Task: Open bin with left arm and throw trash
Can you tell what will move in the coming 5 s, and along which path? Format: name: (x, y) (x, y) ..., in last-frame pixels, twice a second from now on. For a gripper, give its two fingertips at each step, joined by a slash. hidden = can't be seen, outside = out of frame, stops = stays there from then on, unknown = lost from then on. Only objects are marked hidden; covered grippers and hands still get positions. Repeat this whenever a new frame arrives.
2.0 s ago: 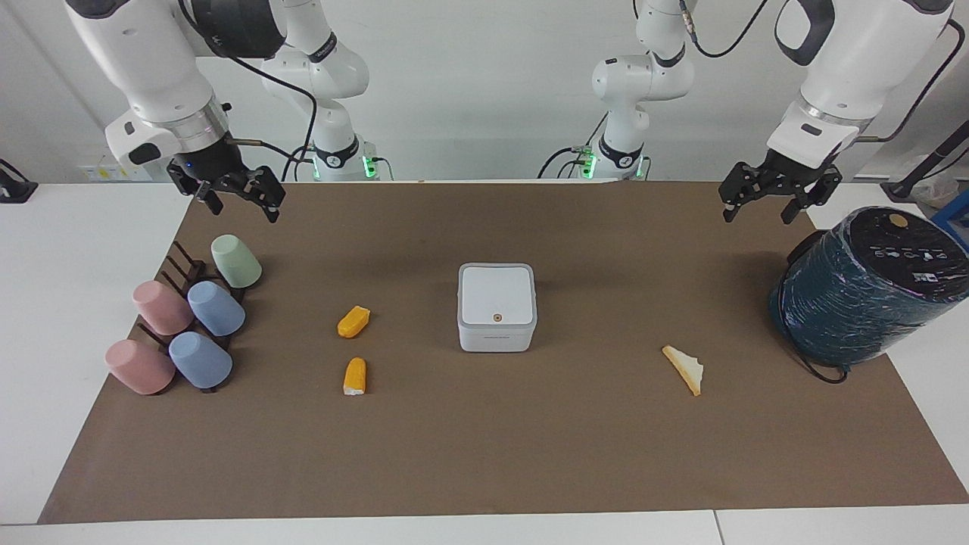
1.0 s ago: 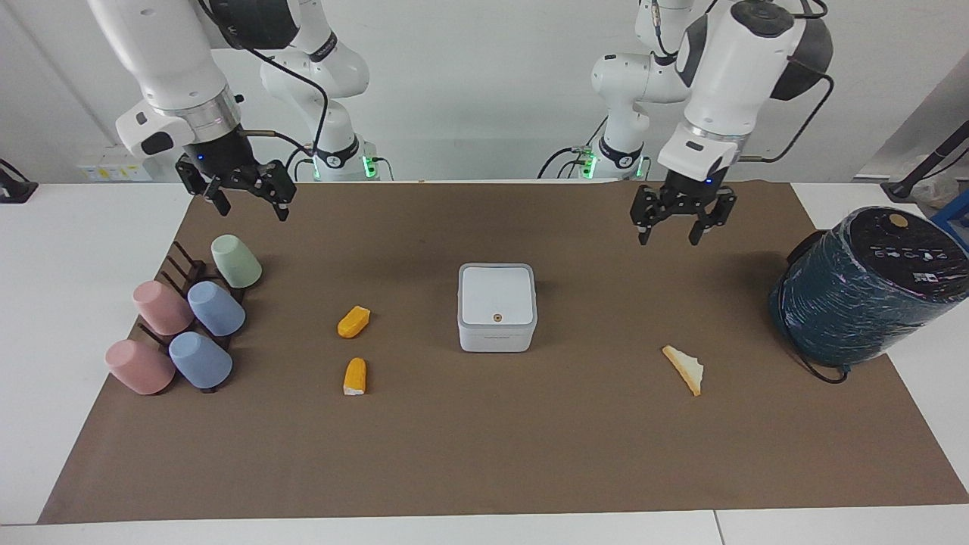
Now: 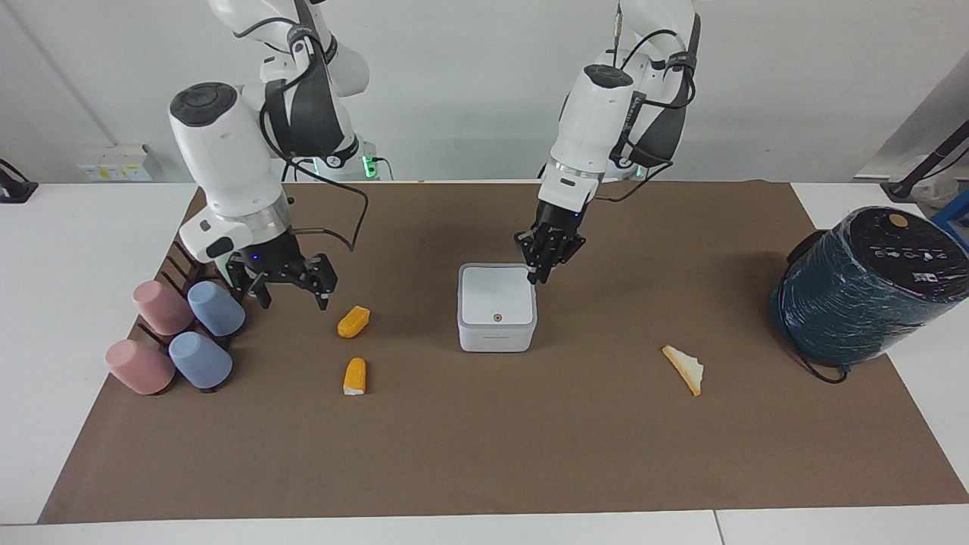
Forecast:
orange food piece with white end: (354, 375) (354, 375) (354, 375) (355, 376) (357, 373) (341, 344) (355, 313) (437, 292) (474, 282) (488, 294) (500, 315)
robot's left gripper: (531, 284)/(540, 283) (513, 299)/(522, 298) (498, 316)/(506, 315) (494, 319)/(502, 318) (493, 319)/(501, 318) (508, 312)/(516, 311) (554, 311)/(562, 308) (629, 331)/(642, 327) (680, 333)/(716, 323) (674, 351)/(710, 343) (665, 365)/(699, 358)
robot's right gripper: (270, 306)/(323, 307) (307, 348)/(355, 348) (329, 370)/(374, 369) (342, 378)/(382, 375) (351, 382)/(369, 381) (333, 355)/(352, 354) (345, 318)/(365, 317) (433, 298)/(452, 295) (465, 289)/(483, 285) (468, 293)/(499, 285) (434, 300)/(481, 290)

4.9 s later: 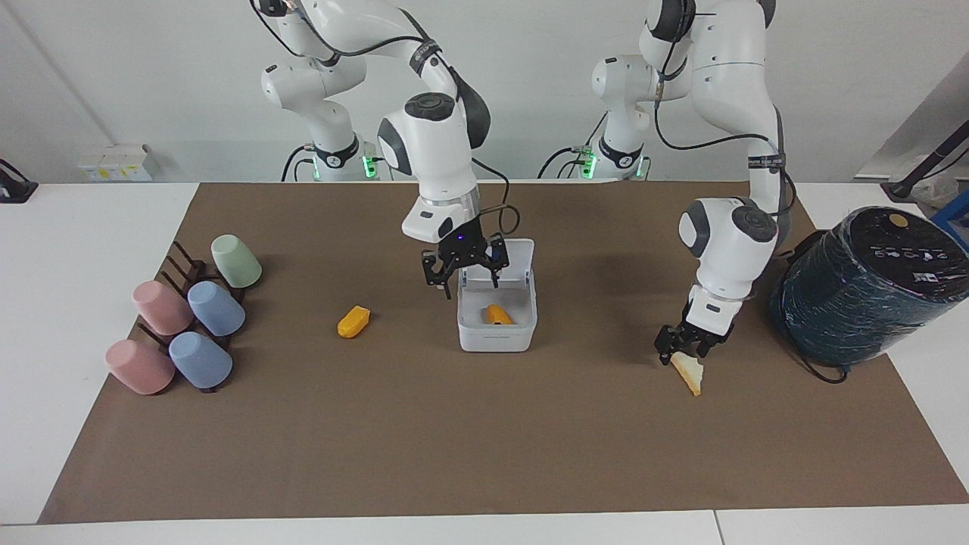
orange food piece: (353, 321) (353, 321) (353, 321) (353, 321) (353, 321) (353, 321) (353, 321) (350, 323) (345, 321) (329, 293) (365, 278)
triangular bread piece: (684, 369) (684, 369) (684, 369) (687, 371) (691, 373) (693, 374) (680, 374) (622, 356) (569, 324) (514, 299) (506, 299)
robot's left gripper: (667, 364)/(702, 357) (665, 365)/(697, 358) (668, 368)/(699, 362) (671, 369)/(698, 363) (682, 369)/(695, 366) (686, 369)/(693, 367) (673, 366)/(680, 365) (613, 345)/(620, 343) (557, 313)/(565, 311) (500, 287)/(507, 286) (495, 288)/(514, 284)
robot's right gripper: (452, 296)/(493, 287) (369, 292)/(419, 288) (302, 276)/(352, 280) (270, 271)/(319, 277) (284, 287)/(329, 294) (306, 319)/(347, 327) (333, 322)/(372, 330) (344, 327)/(367, 331) (343, 328)/(360, 331) (326, 297)/(345, 300) (364, 283)/(383, 284)

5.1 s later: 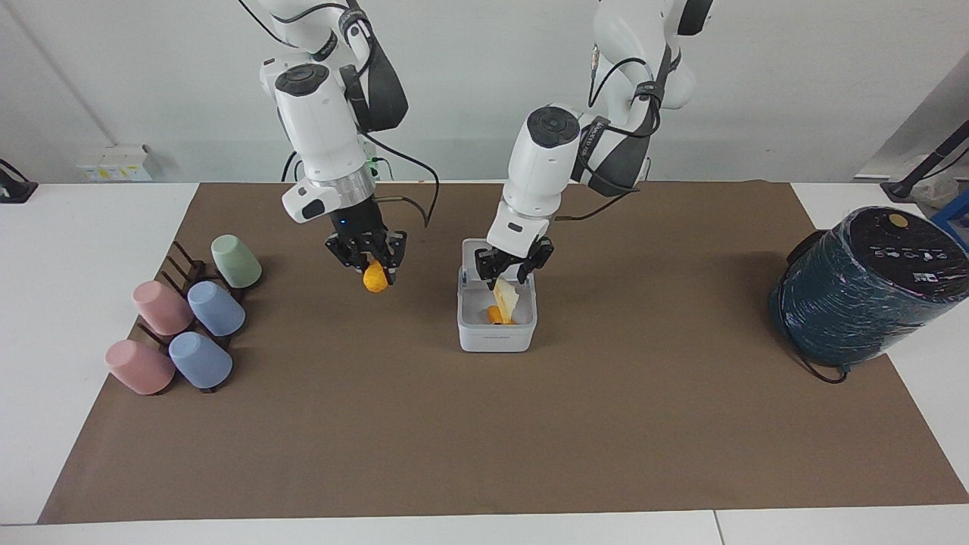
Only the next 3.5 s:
orange food piece: (374, 276) (401, 276) (447, 285) (482, 291) (488, 307) (484, 315) stops
robot's left gripper: (492, 289)/(518, 283) (508, 283)/(540, 274) (605, 284)/(634, 273) (704, 236)/(737, 231) (707, 185)/(742, 183) (702, 196)/(738, 193) (697, 196)/(746, 193) (705, 202)/(754, 199)
robot's right gripper: (372, 282)/(391, 282) (396, 283)/(415, 282) (438, 292)/(458, 290) (484, 296)/(503, 294) (473, 295)/(515, 291) (438, 291)/(486, 288) (328, 255)/(379, 259) (249, 230)/(302, 235)

